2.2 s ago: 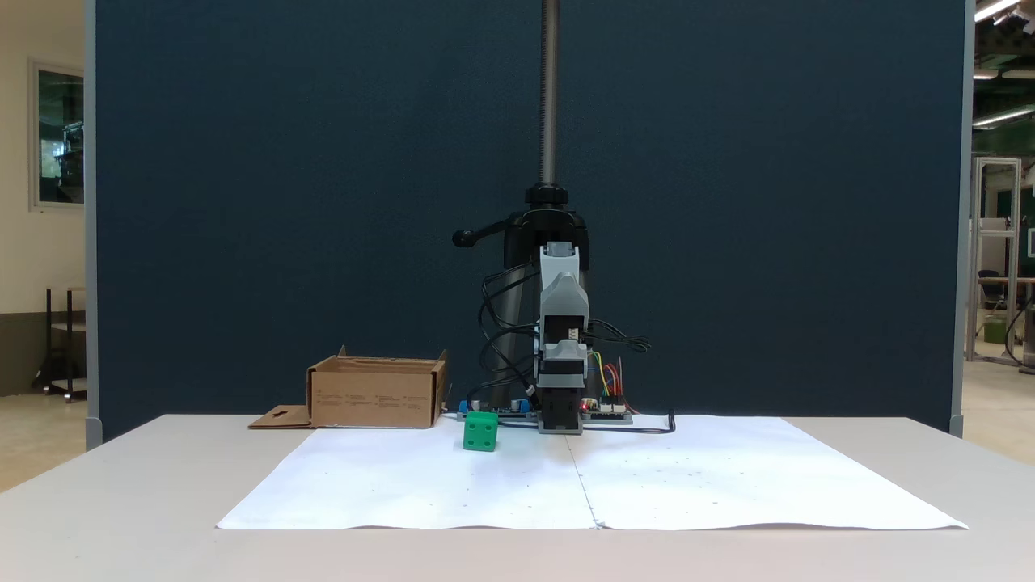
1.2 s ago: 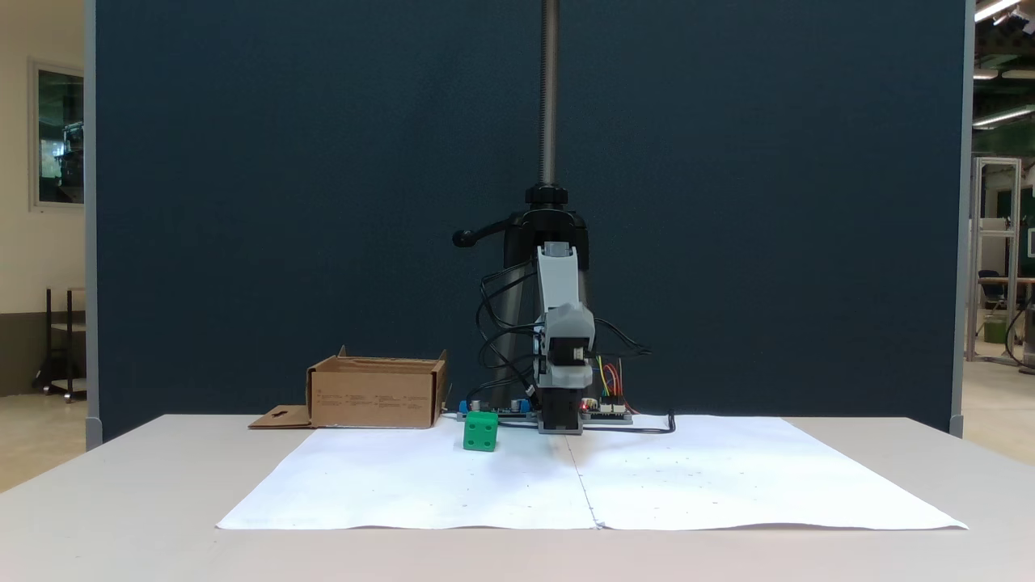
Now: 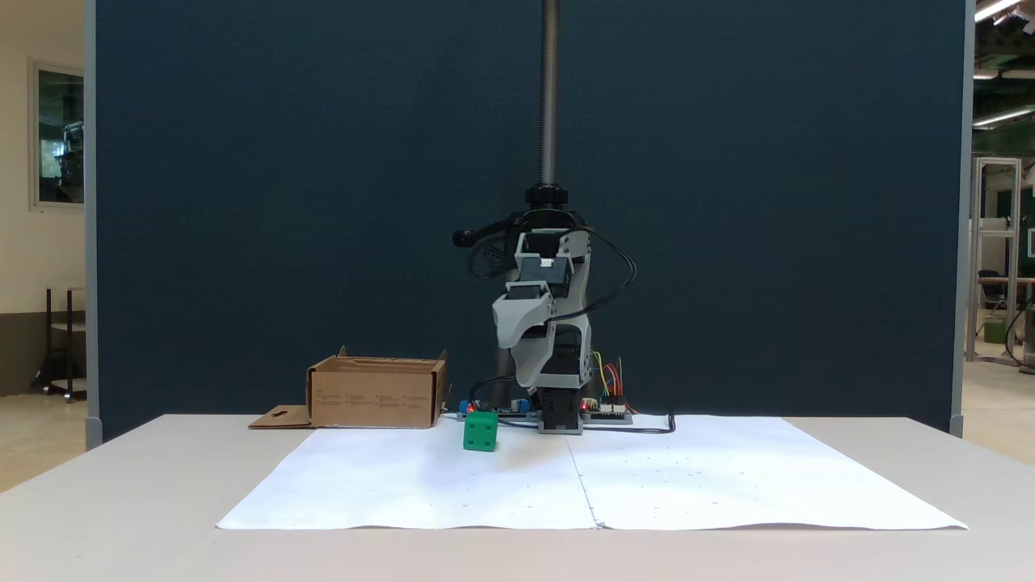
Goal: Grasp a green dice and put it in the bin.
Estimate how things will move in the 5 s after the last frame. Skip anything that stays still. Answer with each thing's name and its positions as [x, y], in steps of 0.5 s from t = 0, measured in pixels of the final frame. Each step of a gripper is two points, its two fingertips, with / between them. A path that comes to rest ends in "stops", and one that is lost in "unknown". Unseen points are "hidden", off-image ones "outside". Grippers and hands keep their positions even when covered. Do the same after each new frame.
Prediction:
grey robot gripper: [505, 344]/[526, 385] [467, 349]/[505, 367] [440, 354]/[488, 364] [458, 357]/[495, 362] [470, 368]/[494, 369] [481, 384]/[499, 379] [482, 401]/[498, 395] [477, 419]/[493, 414] [479, 424]/[492, 419] [476, 434]/[489, 428] [475, 445]/[488, 436]

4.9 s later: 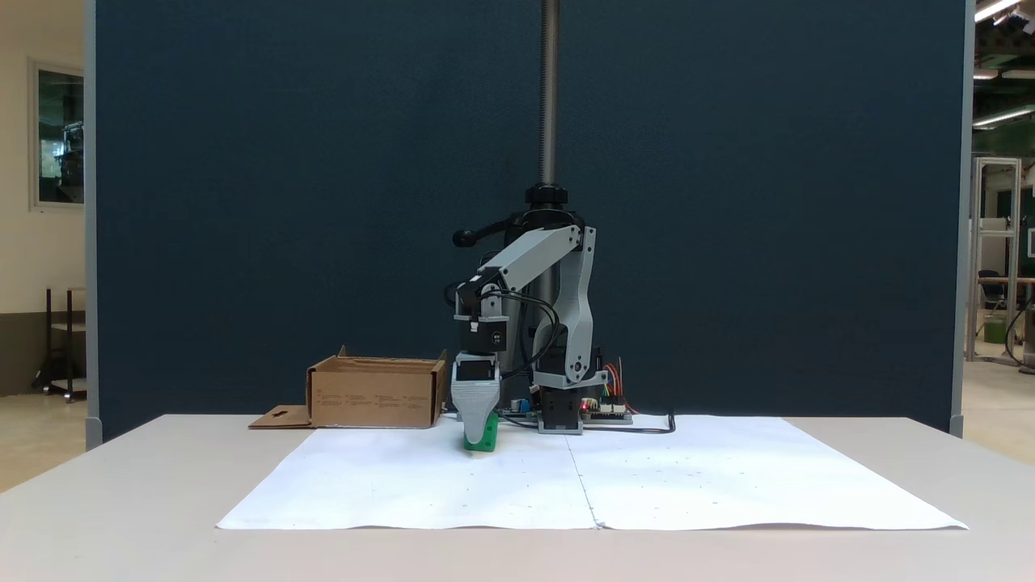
green dice: [480, 432] [480, 432] [480, 433] [480, 433] [473, 424] [434, 357] [399, 318] [378, 320] [374, 344] hidden hidden
grey robot gripper: [474, 443]/[487, 435] [473, 447]/[486, 438] [472, 451]/[484, 442] [472, 453]/[484, 443] [462, 440]/[477, 433] [413, 359]/[440, 374] [375, 314]/[408, 339] [358, 319]/[389, 339] [351, 343]/[388, 361] [338, 318]/[384, 354] [345, 260]/[381, 314]

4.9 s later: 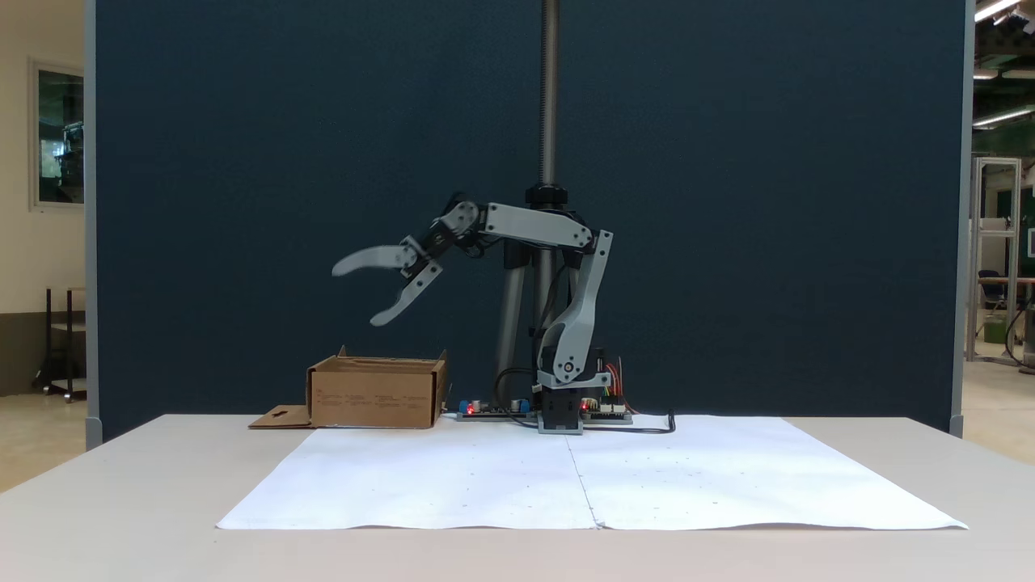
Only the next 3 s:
grey robot gripper: [333, 273]/[372, 322] [434, 239]/[455, 290] [544, 302]/[550, 322] [572, 440]/[571, 433] [568, 435]/[568, 432] [571, 320]/[571, 328] [571, 285]/[571, 291]

